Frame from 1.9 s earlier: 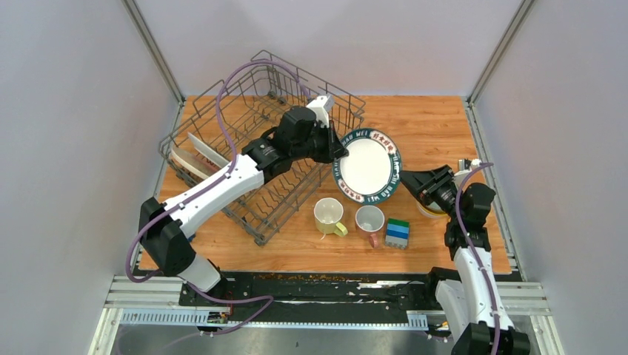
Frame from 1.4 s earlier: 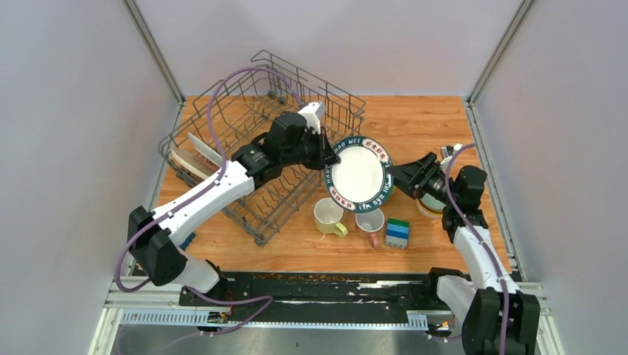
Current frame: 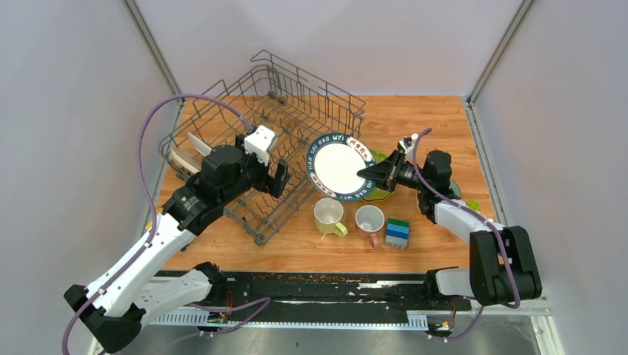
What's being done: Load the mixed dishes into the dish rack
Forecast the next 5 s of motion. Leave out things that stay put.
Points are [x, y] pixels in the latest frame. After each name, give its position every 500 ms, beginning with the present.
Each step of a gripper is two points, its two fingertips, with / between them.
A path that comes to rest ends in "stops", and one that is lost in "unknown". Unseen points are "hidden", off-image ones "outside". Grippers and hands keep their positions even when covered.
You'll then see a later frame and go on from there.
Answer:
white plate with dark green lettered rim: [341, 168] [338, 166] [335, 167] [333, 168] [333, 169] [332, 170] [309, 161] [250, 125] [238, 122] hidden hidden
robot's left gripper: [265, 157]/[291, 173] [281, 150]/[306, 161] [291, 168]/[309, 164] [301, 168]/[311, 165] [302, 166]/[309, 164] [309, 164]/[309, 164] [288, 161]/[288, 161] [231, 134]/[231, 134] [220, 131]/[220, 131] [220, 133]/[220, 133] [222, 136]/[222, 136]

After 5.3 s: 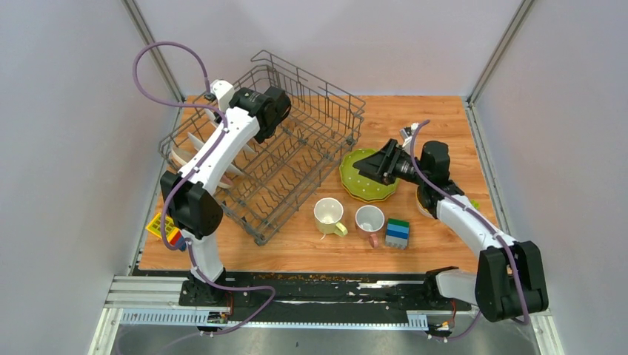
white plate with dark green lettered rim: [230, 132] [228, 134] [224, 136] [224, 140] [225, 146] [223, 152] stops
robot's left gripper: [221, 132]/[221, 132] [219, 134]/[219, 134] [213, 136]/[213, 136] [212, 139]/[212, 139] [218, 144]/[221, 141] [214, 146]/[223, 139] [216, 144]/[220, 141] [207, 145]/[219, 136] [194, 146]/[215, 132] [200, 135]/[227, 124] [238, 134]/[267, 133]
robot's right gripper: [355, 163]/[359, 169] [359, 155]/[365, 159] [360, 155]/[366, 159] [359, 156]/[365, 160] [360, 155]/[366, 160] [360, 156]/[366, 160] [360, 156]/[366, 160] [360, 155]/[366, 160] [363, 154]/[369, 159] [365, 158]/[373, 163] [371, 165]/[382, 174]

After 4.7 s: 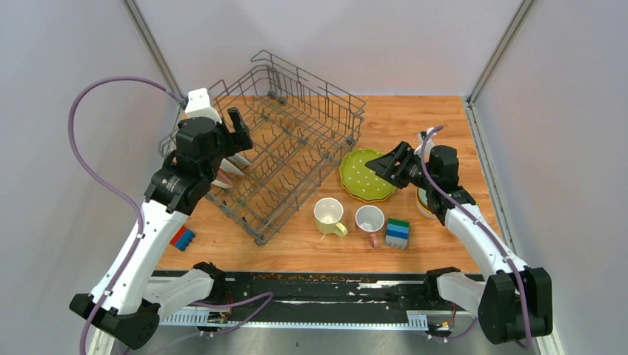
robot's left gripper: [215, 134]/[245, 127] [261, 136]/[286, 141] [286, 145]/[305, 153] stops
robot's right gripper: [367, 163]/[376, 171] [377, 169]/[390, 179] [387, 181]/[397, 190] [387, 186]/[395, 193] [389, 188]/[394, 192] [393, 189]/[393, 189] [402, 185]/[402, 186] [400, 187]/[402, 189] [395, 188]/[398, 191] [393, 186]/[396, 188] [392, 186]/[394, 187]

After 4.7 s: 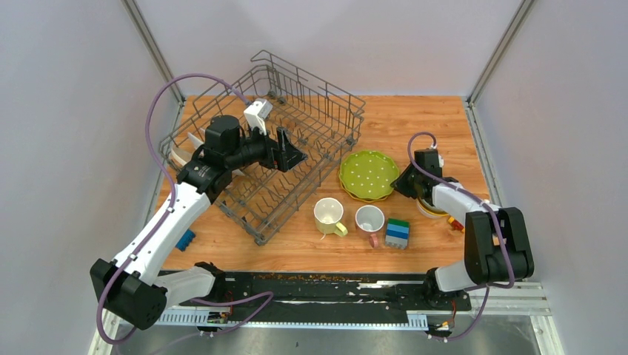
robot's left gripper: [286, 148]/[306, 154] [285, 148]/[305, 154] [285, 149]/[305, 155] [286, 149]/[306, 155] [290, 152]/[309, 158] [299, 155]/[319, 164] [303, 159]/[324, 168] [317, 162]/[338, 169] [328, 162]/[349, 166] [347, 163]/[351, 164] [342, 162]/[347, 162]

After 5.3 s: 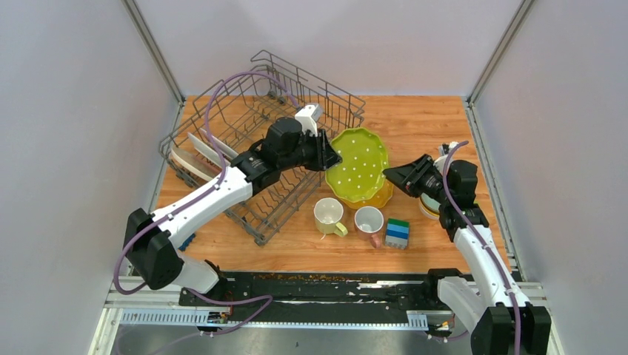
green polka-dot plate: [357, 165] [339, 159] [311, 143] [279, 133] [265, 124] hidden [242, 129] [240, 132] [238, 136] [240, 141] [240, 142]
robot's left gripper: [335, 156]/[340, 157] [317, 154]/[323, 154] [291, 143]/[297, 142] [259, 137]/[265, 134] [250, 127]/[256, 123] [241, 132]/[246, 127] [232, 136]/[237, 131] [227, 137]/[231, 133] [228, 139]/[232, 134] [231, 142]/[234, 138] [230, 145]/[236, 139]
robot's right gripper: [384, 171]/[386, 174] [383, 168]/[385, 173] [382, 168]/[385, 173] [382, 169]/[384, 173] [385, 162]/[389, 168] [387, 155]/[397, 165] stops

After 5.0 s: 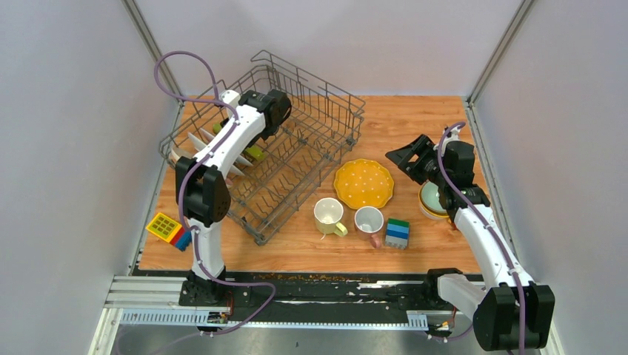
robot's left gripper: [230, 146]/[236, 139] [229, 146]/[237, 139] [227, 147]/[240, 135] [226, 145]/[240, 131] [224, 143]/[241, 127] [214, 143]/[239, 128] [224, 140]/[252, 128] [261, 137]/[287, 134] [272, 142]/[295, 142] [275, 143]/[298, 144] [278, 144]/[300, 145]
robot's right gripper: [387, 154]/[399, 165] [387, 154]/[399, 164] [386, 155]/[397, 165] [385, 155]/[396, 165] [385, 155]/[396, 165] [383, 160]/[395, 171] [376, 167]/[388, 178] [380, 174]/[393, 184] [383, 186]/[395, 195] [383, 186]/[391, 192] [388, 185]/[391, 187]

